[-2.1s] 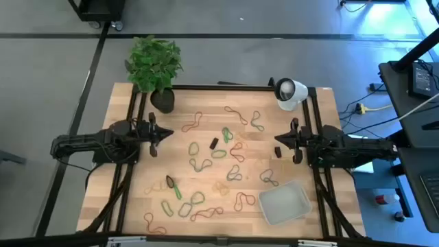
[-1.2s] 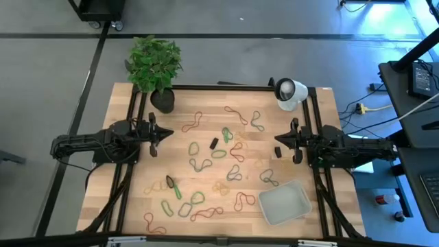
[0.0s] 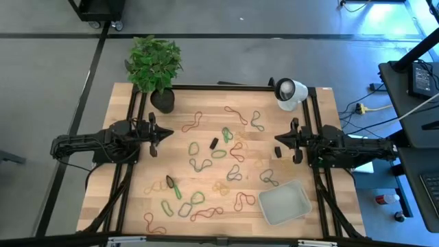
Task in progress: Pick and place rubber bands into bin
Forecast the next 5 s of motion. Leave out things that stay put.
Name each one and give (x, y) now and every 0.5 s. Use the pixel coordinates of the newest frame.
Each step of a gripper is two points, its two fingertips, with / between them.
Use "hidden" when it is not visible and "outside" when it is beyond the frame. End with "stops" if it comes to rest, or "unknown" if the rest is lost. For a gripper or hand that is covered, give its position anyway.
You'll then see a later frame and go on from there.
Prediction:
robot's right gripper: (275, 138)/(275, 137) (277, 128)/(277, 128) (270, 116)/(270, 116) (281, 134)/(286, 132) (273, 149)/(280, 145) (274, 154)/(280, 151) (275, 151)/(275, 151) (272, 167)/(272, 167) (285, 198)/(285, 198) (284, 203)/(284, 203) (283, 204)/(283, 204)

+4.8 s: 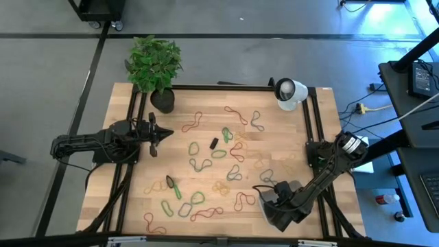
robot's left gripper: (174, 132)/(174, 132) (174, 132)/(174, 132) (174, 132)/(174, 132) (174, 132)/(174, 132) (174, 132)/(174, 132) (174, 132)/(174, 132) (174, 130)/(174, 130) (172, 121)/(173, 121) (181, 125)/(181, 125) (196, 135)/(196, 136) (195, 138)/(196, 143)
robot's right gripper: (283, 204)/(283, 204) (282, 204)/(284, 204) (279, 202)/(285, 201) (279, 201)/(285, 199) (280, 199)/(286, 196) (280, 191)/(281, 191) (286, 177)/(286, 177) (276, 161)/(276, 161) (273, 149)/(273, 149) stops

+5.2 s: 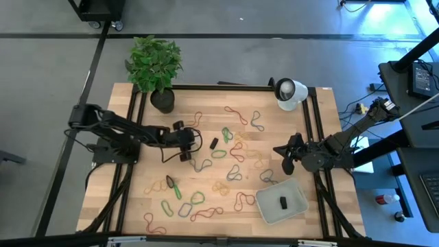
green rubber band: (193, 149) (193, 149) (194, 149) (195, 149) (200, 148) (216, 141) (236, 137) (252, 139) (257, 139) stops
robot's left gripper: (193, 139)/(194, 144) (193, 144)/(193, 147) (195, 145)/(195, 145) (195, 146)/(195, 146) (198, 145)/(198, 145) (216, 136)/(216, 136) (239, 131)/(239, 131) (256, 133)/(256, 133) (256, 135)/(256, 135) (256, 135)/(256, 135) (250, 124)/(251, 129)
robot's right gripper: (273, 150)/(273, 150) (273, 150)/(273, 149) (273, 150)/(273, 149) (273, 150)/(273, 149) (273, 150)/(273, 149) (273, 148)/(273, 148) (267, 143)/(268, 140) (259, 143)/(261, 136) (256, 142)/(258, 135) (257, 139)/(257, 138) (257, 138)/(257, 138)

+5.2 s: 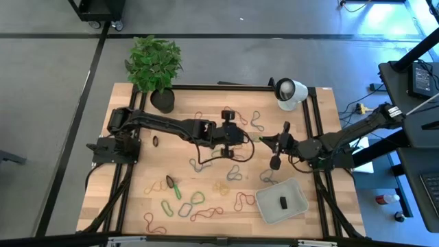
green rubber band: (259, 140) hidden hidden hidden hidden hidden (278, 196) stops
robot's left gripper: (239, 129)/(239, 133) (223, 133)/(223, 134) (209, 132)/(209, 132) (209, 132)/(209, 132) (209, 132)/(209, 132) (209, 134)/(209, 134) (209, 138)/(209, 138) (205, 141)/(205, 141) stops
robot's right gripper: (259, 139)/(259, 138) (271, 149)/(271, 149) (285, 183)/(285, 183) (283, 197)/(283, 197) (278, 201)/(279, 197) (284, 194)/(286, 189) (272, 166)/(272, 166) (257, 145)/(258, 144) (257, 152)/(259, 146) (258, 154)/(260, 152) (263, 150)/(263, 150)

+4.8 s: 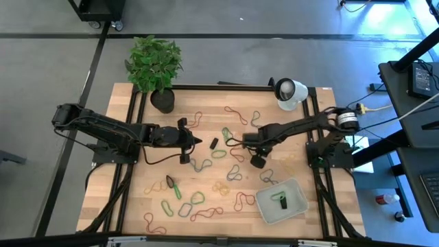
robot's right gripper: (261, 153)/(261, 153) (267, 152)/(267, 152) (279, 160)/(279, 160) (284, 181)/(284, 181) (281, 195)/(281, 195) (275, 199)/(275, 199) (275, 200)/(276, 198) (276, 203)/(279, 197) (281, 199)/(284, 194) (277, 190)/(278, 190) (265, 163)/(265, 163)

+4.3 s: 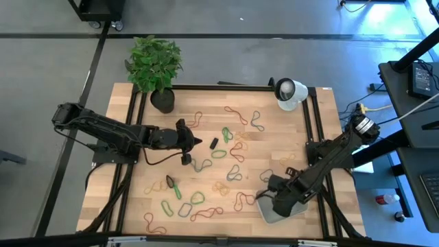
robot's left gripper: (202, 141)/(202, 141) (202, 143)/(202, 143) (202, 143)/(202, 144) (201, 138)/(201, 138) (199, 127)/(202, 132) (204, 128)/(206, 132) (209, 138)/(211, 142) (214, 139)/(216, 142) (215, 143)/(215, 144) (225, 146)/(225, 146) (244, 154)/(244, 154)
robot's right gripper: (279, 195)/(280, 192) (271, 175)/(271, 175) (257, 155)/(257, 154) (257, 136)/(257, 136) (261, 138)/(261, 138) (263, 139)/(263, 139) stops

